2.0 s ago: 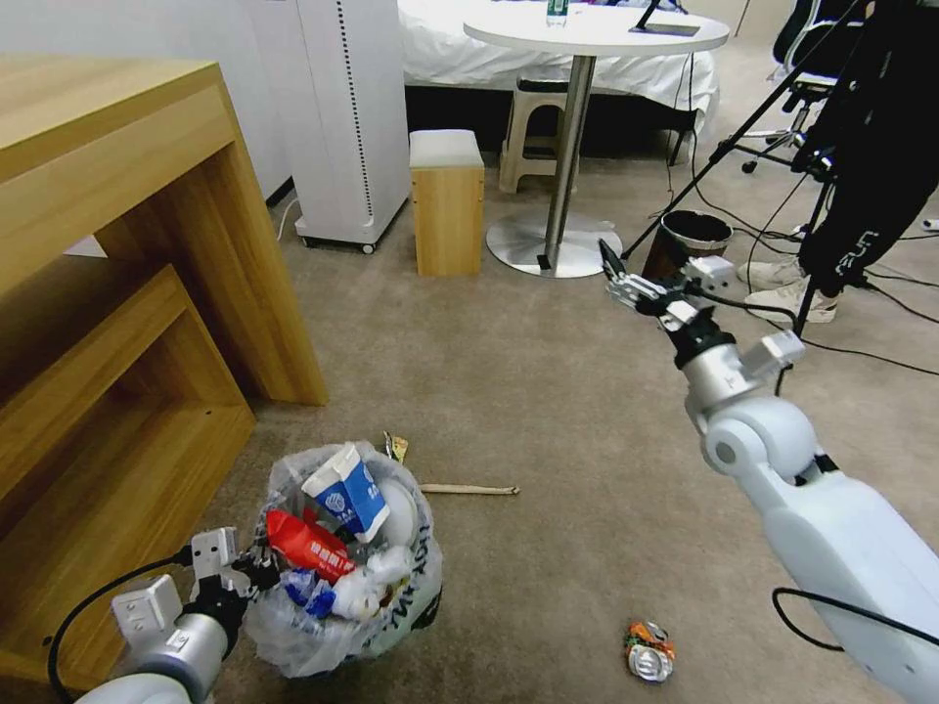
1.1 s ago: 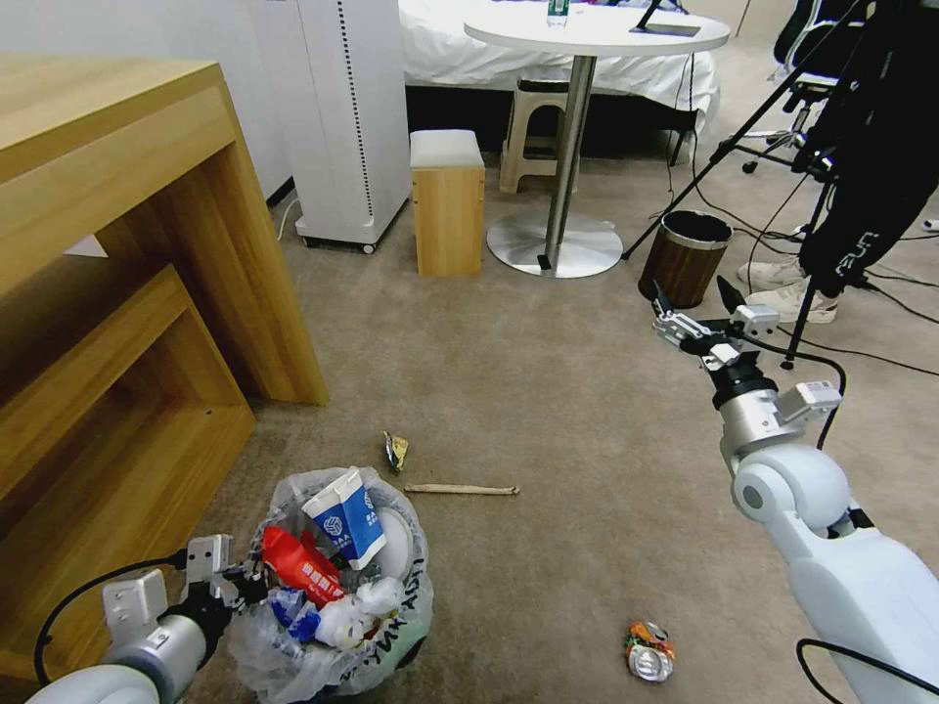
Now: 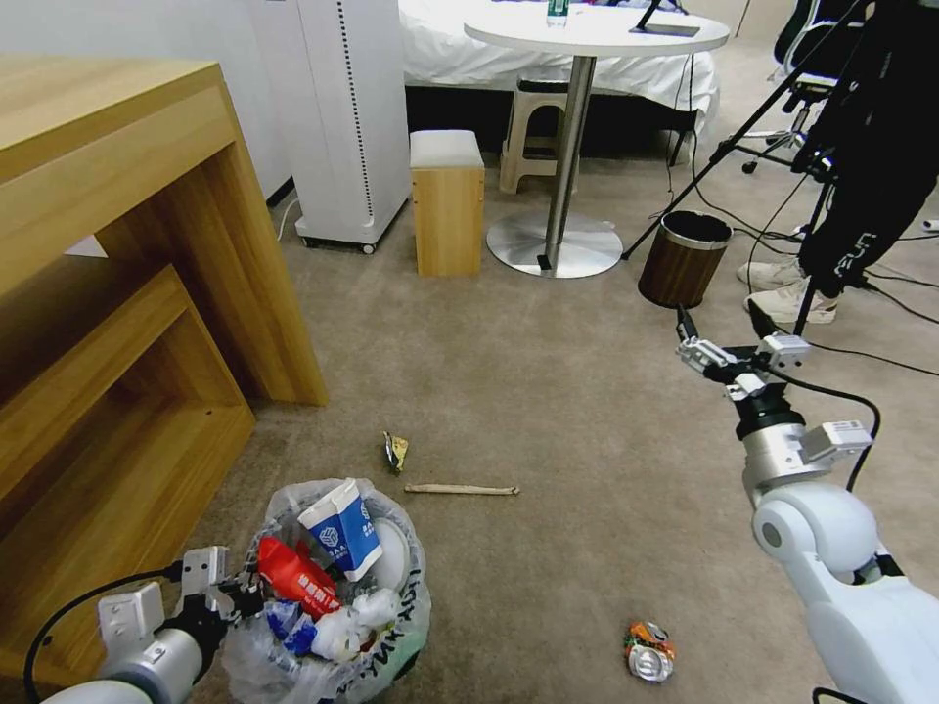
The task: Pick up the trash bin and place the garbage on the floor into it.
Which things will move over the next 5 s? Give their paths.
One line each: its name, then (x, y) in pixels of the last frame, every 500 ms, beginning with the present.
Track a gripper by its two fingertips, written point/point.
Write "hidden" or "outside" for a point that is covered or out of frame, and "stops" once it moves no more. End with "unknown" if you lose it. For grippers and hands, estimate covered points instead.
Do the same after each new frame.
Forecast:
trash bin with plastic liner: (327, 595) (337, 594) (342, 594) (342, 594) (343, 591) stops
robot's left gripper: (270, 563)/(271, 563) (280, 567)/(280, 567) (285, 565)/(285, 565) (285, 565)/(285, 564) (285, 563)/(285, 563) (288, 556)/(288, 556) (288, 559)/(288, 558) stops
robot's right gripper: (754, 302)/(683, 305) (738, 393)/(676, 382) (722, 484)/(660, 483) (664, 532)/(617, 562) (673, 597)/(651, 657) (713, 610)/(708, 673) (711, 612)/(699, 666) (683, 591)/(670, 637) (671, 591)/(659, 639) (683, 600)/(672, 650) (685, 597)/(673, 644)

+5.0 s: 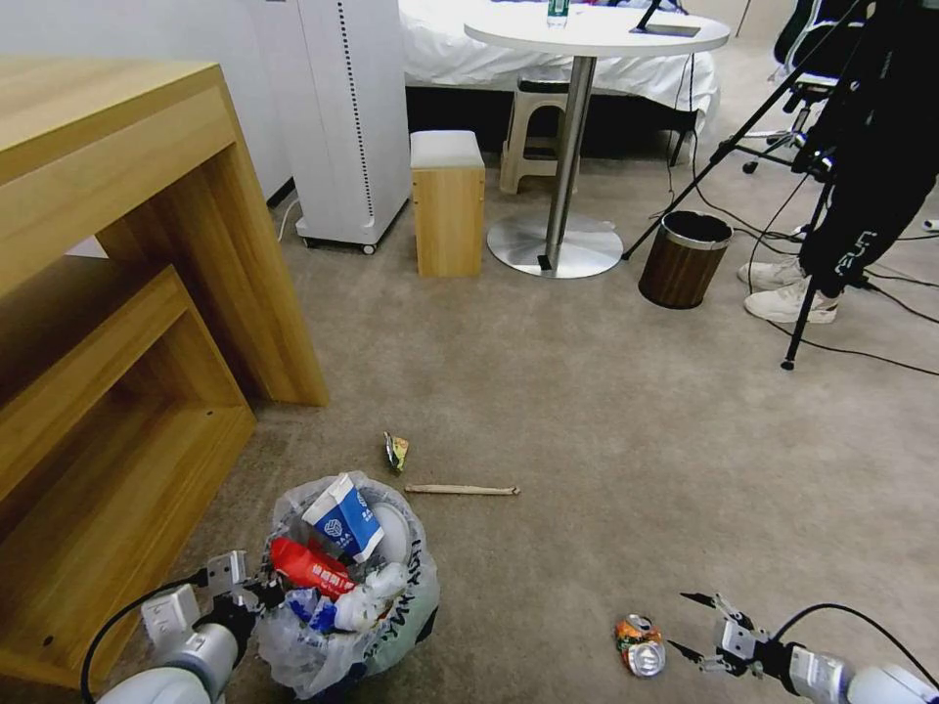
robot's right gripper: (685, 597)/(673, 645) (677, 588)/(664, 633) (664, 586)/(651, 631) (670, 591)/(658, 637) (670, 594)/(658, 639) (659, 592)/(646, 636) (651, 593)/(639, 636) (642, 604)/(628, 648) (639, 605)/(625, 648) (629, 610)/(616, 653) (654, 603)/(645, 648)

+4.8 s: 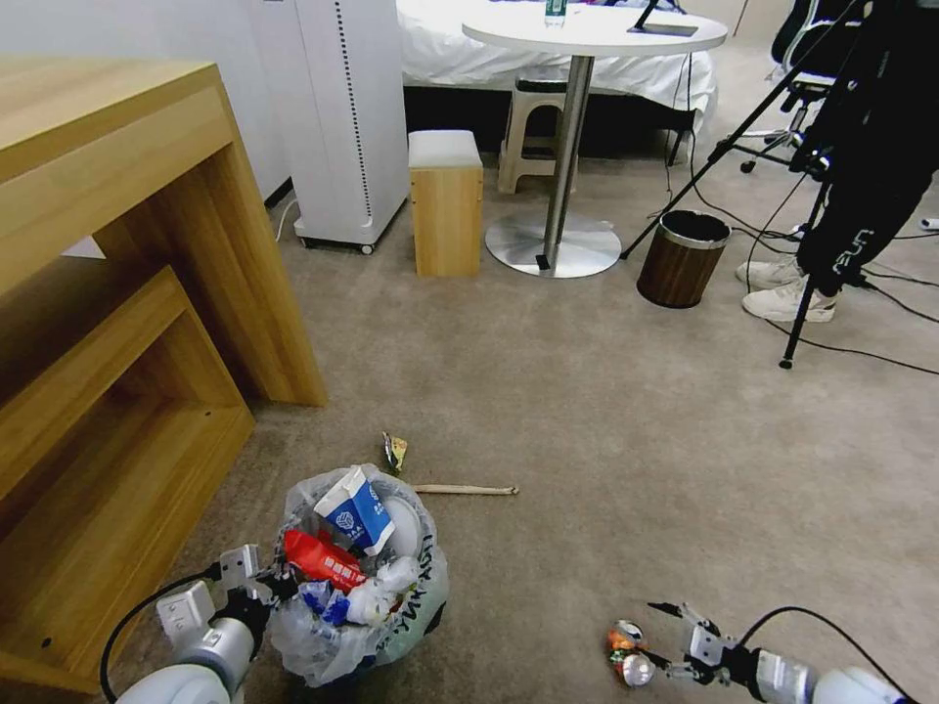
crushed orange can: (631, 654) (627, 653) (623, 651) (614, 648) (612, 648) (612, 645) (611, 639) (610, 634) (610, 628) (613, 626) (606, 535)
robot's right gripper: (650, 609)/(639, 654) (645, 606)/(641, 653) (659, 608)/(634, 640) (639, 601)/(614, 631) (637, 614)/(612, 645) (634, 631)/(609, 664) (635, 644)/(608, 673) (636, 640)/(614, 662) (626, 645)/(619, 650) (627, 642)/(623, 646) (621, 557)/(617, 561)

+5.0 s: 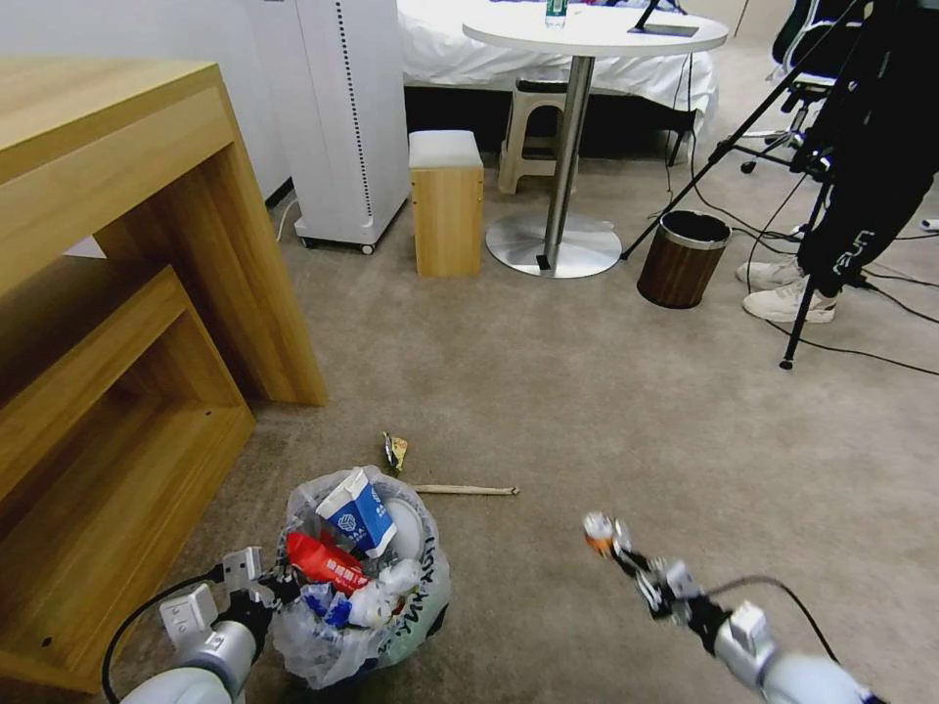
trash bin with plastic liner: (361, 579) (363, 581) (366, 579) (366, 579) (364, 576) (361, 573) (360, 570) (354, 569) (347, 569) (343, 570) (336, 567)
crushed orange can: (606, 535) (520, 443) (440, 464) (375, 487) (365, 507) (356, 528) (357, 553) (354, 560) (349, 562) (348, 563) (341, 560)
robot's left gripper: (299, 556)/(300, 556) (300, 558)/(300, 558) (304, 557)/(304, 557) (303, 554)/(303, 554) (300, 550)/(301, 550) (299, 550)/(299, 550) (299, 547)/(299, 547) (293, 548)/(293, 548) (284, 545)/(285, 544) (284, 544)/(284, 544) (271, 539)/(271, 539)
robot's right gripper: (621, 557)/(617, 561) (527, 460)/(524, 466) (472, 482)/(471, 490) (398, 509)/(398, 516) (398, 536)/(397, 543) (385, 543)/(384, 550) (389, 533)/(381, 574) (439, 388)/(401, 438) (655, 277)/(596, 281) (827, 349)/(742, 341) (806, 404)/(726, 390)

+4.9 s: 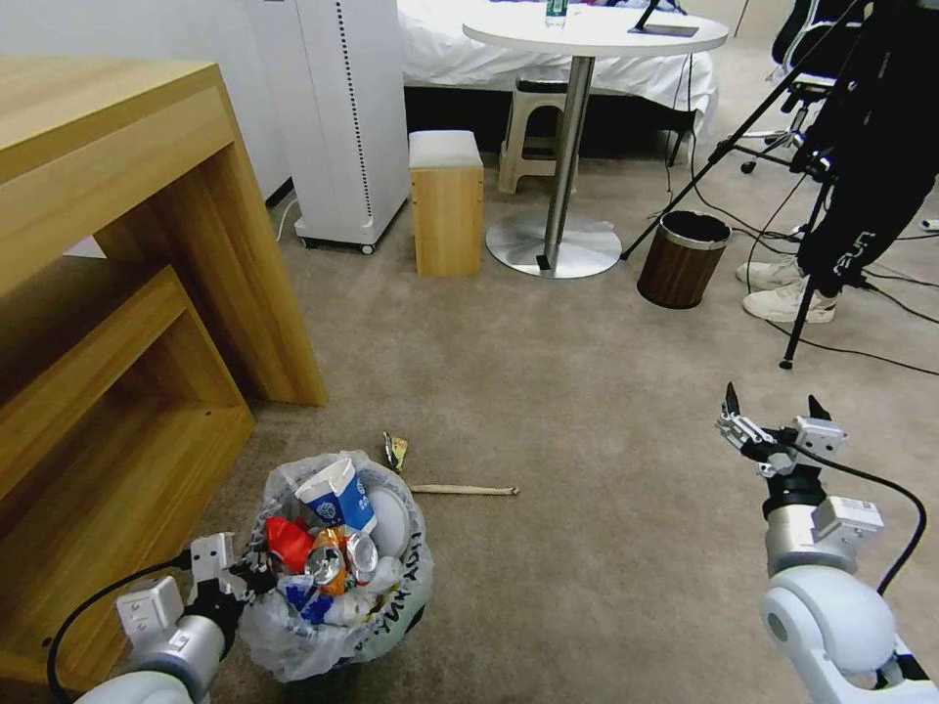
wooden stick: (462, 490) (462, 490) (462, 490) (472, 490) (491, 490) (498, 492) (498, 493) (501, 514) (504, 557) (506, 579) (506, 579)
robot's right gripper: (811, 401)/(730, 387) (782, 416)/(705, 402) (764, 415)/(691, 404) (758, 407)/(685, 399) (754, 408)/(681, 400) (752, 407)/(680, 399) (743, 409)/(671, 402) (735, 414)/(665, 407) (732, 415)/(662, 409) (716, 415)/(650, 413) (633, 465)/(588, 478)

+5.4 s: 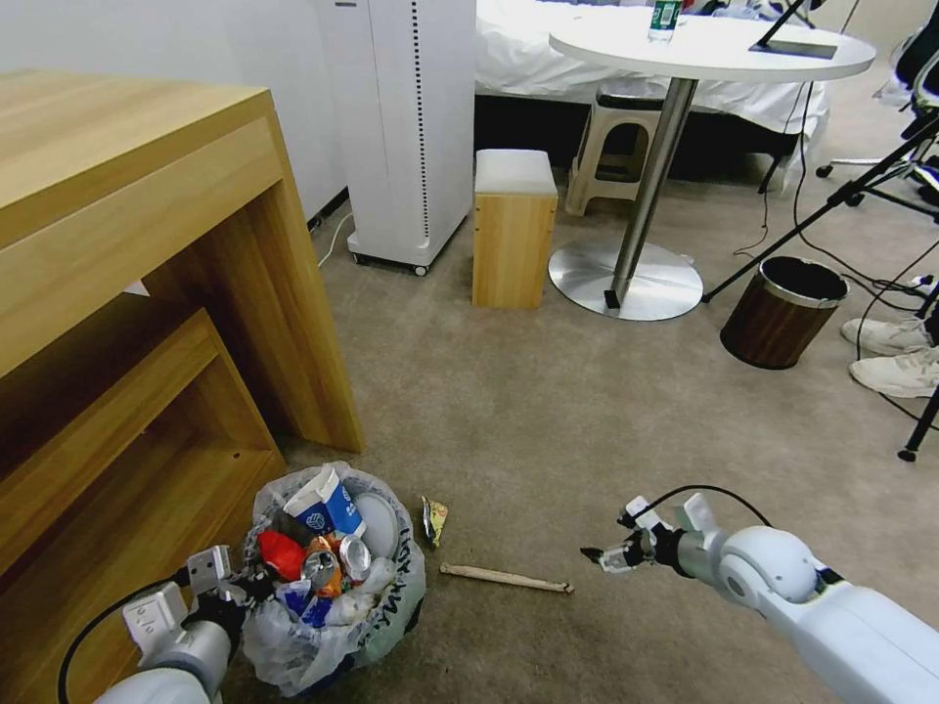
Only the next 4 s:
wooden stick: (506, 579) (506, 579) (506, 579) (506, 579) (505, 579) (503, 579) (500, 578) (502, 573) (487, 481)
robot's right gripper: (620, 520)/(582, 547) (593, 529)/(572, 569) (567, 530)/(553, 579) (558, 546)/(544, 593) (554, 560)/(541, 602) (546, 574)/(539, 600) (544, 585)/(539, 600) (541, 589)/(541, 589) (531, 501)/(531, 501)

